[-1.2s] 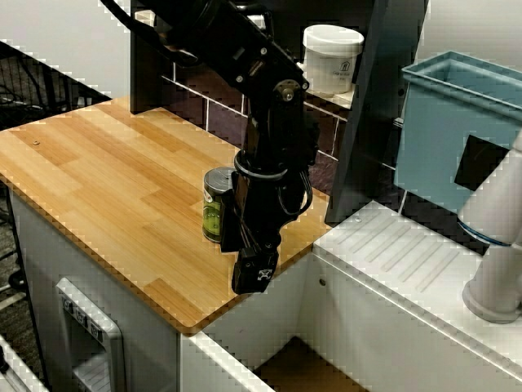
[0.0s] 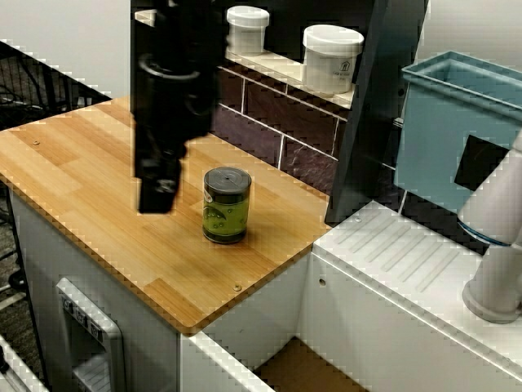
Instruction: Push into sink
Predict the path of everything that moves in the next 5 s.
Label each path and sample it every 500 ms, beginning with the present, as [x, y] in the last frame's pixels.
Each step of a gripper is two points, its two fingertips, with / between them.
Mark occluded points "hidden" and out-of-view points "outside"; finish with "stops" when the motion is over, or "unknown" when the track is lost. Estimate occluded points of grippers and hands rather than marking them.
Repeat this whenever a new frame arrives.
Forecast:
green labeled tin can: [226, 205] [226, 205] [226, 205] [226, 205] [226, 205] [226, 205] [226, 205] [226, 205] [226, 205] [237, 216] [257, 238]
black robot gripper: [155, 211]/[143, 176] [130, 182]/[115, 153] [105, 153]/[88, 131] [80, 123]/[61, 109] [89, 117]/[73, 98] [115, 118]/[102, 98] [157, 131]/[137, 113] [163, 164]/[143, 141] [182, 183]/[160, 158] [206, 199]/[184, 171] [230, 217]/[208, 187]

